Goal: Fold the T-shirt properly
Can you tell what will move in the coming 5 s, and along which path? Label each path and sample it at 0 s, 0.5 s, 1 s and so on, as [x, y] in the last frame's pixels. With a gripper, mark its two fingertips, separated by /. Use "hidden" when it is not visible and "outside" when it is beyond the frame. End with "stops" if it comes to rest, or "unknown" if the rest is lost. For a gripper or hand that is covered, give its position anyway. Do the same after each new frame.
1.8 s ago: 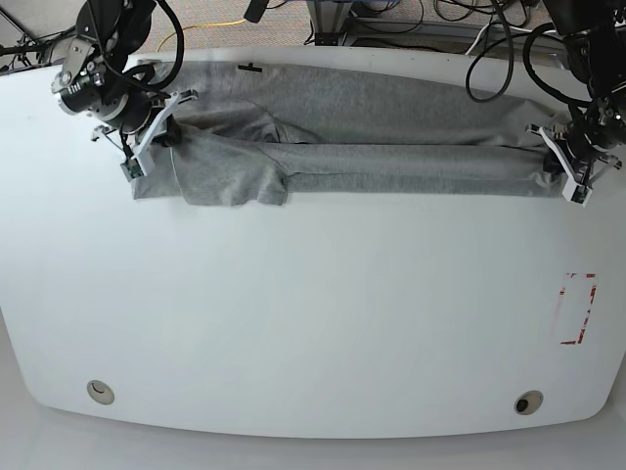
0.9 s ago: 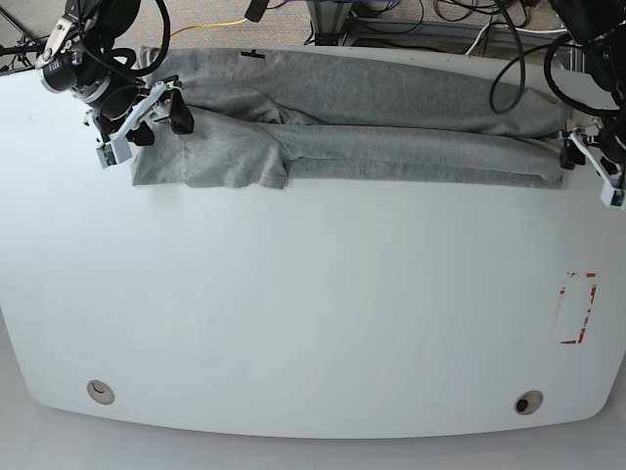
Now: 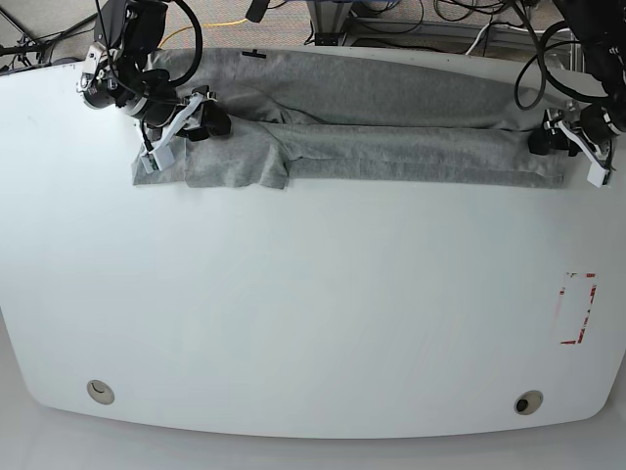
grey T-shirt: [335, 119] [334, 119] [320, 119] [306, 119] [293, 119] [285, 119] stops
robot's left gripper: [561, 157]/[536, 156] [535, 158]/[532, 158] [533, 165]/[529, 164] [416, 159]/[412, 157] [373, 164]/[369, 161] [334, 166]/[315, 143] [396, 171]/[375, 151] [418, 140]/[400, 122] [421, 134]/[403, 118] [423, 135]/[404, 119] [419, 139]/[399, 124]
robot's right gripper: [223, 135]/[206, 138] [223, 136]/[206, 139] [223, 136]/[206, 139] [223, 136]/[206, 140] [223, 137]/[206, 140] [223, 137]/[205, 140] [216, 152]/[197, 157] [164, 160]/[126, 160] [146, 138]/[119, 129] [179, 130]/[154, 123] [188, 129]/[183, 128]

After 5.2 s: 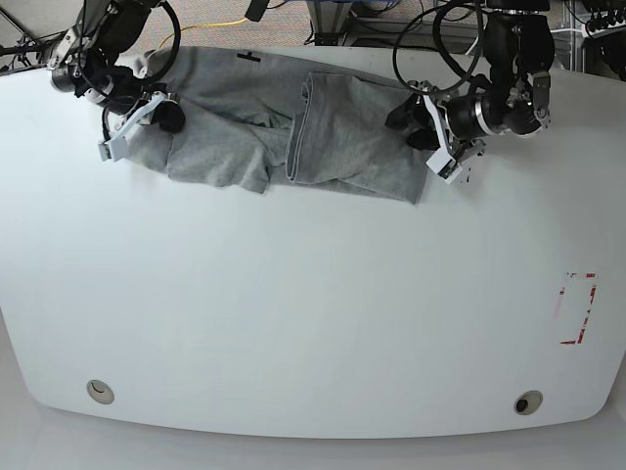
grey T-shirt: [277, 123] [248, 158] [271, 174] [282, 173] [281, 173] [293, 169] [298, 169] stops
robot's left gripper: [411, 147]/[392, 133] [370, 175]/[352, 163] [342, 182]/[325, 171] [339, 180]/[321, 169] [339, 180]/[321, 169] [382, 177]/[364, 165] [463, 176]/[445, 167] [466, 164]/[448, 155] [466, 166]/[448, 156] [467, 160]/[448, 151] [467, 160]/[448, 151]
robot's right gripper: [177, 130]/[175, 129] [162, 165]/[159, 165] [230, 193]/[228, 194] [276, 191]/[267, 193] [322, 190]/[283, 209] [351, 202]/[308, 235] [309, 154]/[265, 192] [252, 170]/[204, 198] [281, 150]/[236, 178] [283, 161]/[247, 178] [282, 169]/[280, 170]

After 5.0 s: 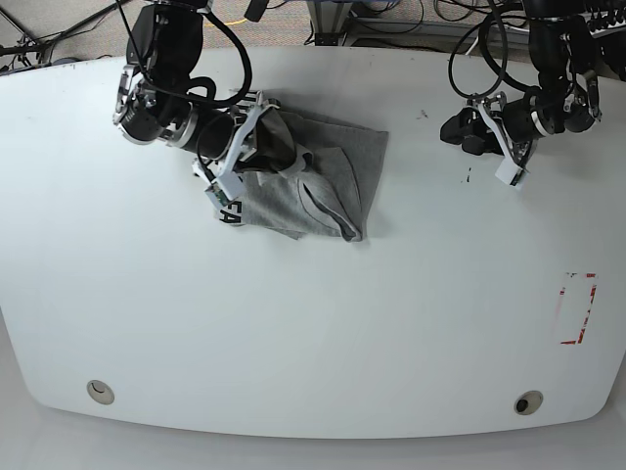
grey T-shirt: [299, 169] [321, 173] [356, 165] [356, 165] [356, 165] [356, 165] [355, 165] [366, 171] [380, 181] stops
robot's left gripper: [467, 160]/[448, 151] [465, 154]/[447, 145] [467, 153]/[448, 144] [473, 159]/[454, 148] [532, 156]/[511, 148] [542, 141]/[522, 133] [544, 140]/[523, 133] [539, 138]/[518, 131] [535, 137]/[514, 130] [518, 131]/[498, 123] [459, 166]/[438, 152]
robot's right gripper: [282, 169]/[280, 170] [355, 185]/[354, 186] [403, 148]/[374, 185] [377, 136]/[346, 176] [402, 151]/[376, 197] [421, 124]/[412, 178] [403, 145]/[400, 167] [423, 178]/[422, 183] [440, 221]/[438, 228] [443, 269]/[427, 301] [337, 273]/[309, 294]

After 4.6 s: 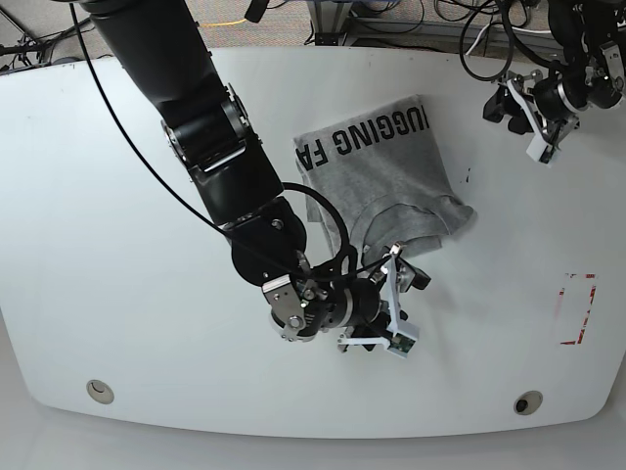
grey T-shirt: [380, 184] [380, 184] [380, 184] [384, 185] [402, 192] [444, 198] [550, 189] [596, 172] [614, 165] stops
robot's left gripper: [513, 138]/[492, 128] [444, 168]/[424, 153] [368, 230]/[334, 217] [352, 225]/[310, 215] [393, 216]/[353, 209] [431, 212]/[394, 206] [551, 191]/[520, 185] [610, 170]/[582, 161] [576, 222]/[543, 205] [501, 210]/[462, 199] [476, 86]/[436, 76]
robot's right gripper: [432, 281]/[413, 311] [315, 263]/[287, 281] [216, 226]/[188, 236] [178, 215]/[152, 222] [192, 213]/[166, 219] [190, 217]/[164, 223] [191, 216]/[165, 222] [192, 208]/[167, 214] [184, 211]/[153, 219] [175, 211]/[141, 219] [171, 121]/[138, 125]

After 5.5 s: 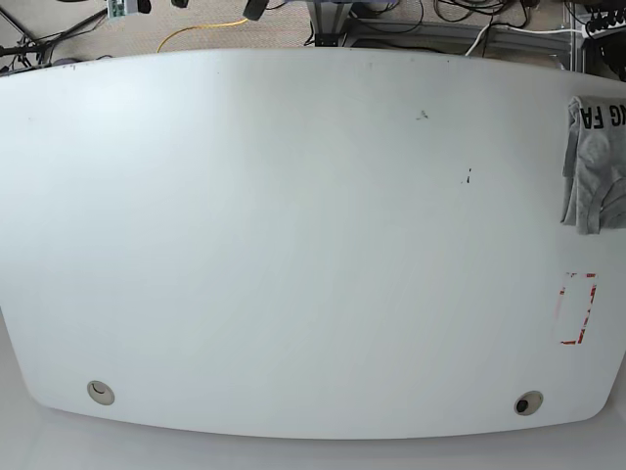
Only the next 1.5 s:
robot's left gripper: outside outside outside [454, 5]/[428, 1]
robot's right gripper: [178, 11]/[147, 15] outside outside [235, 3]/[209, 0]

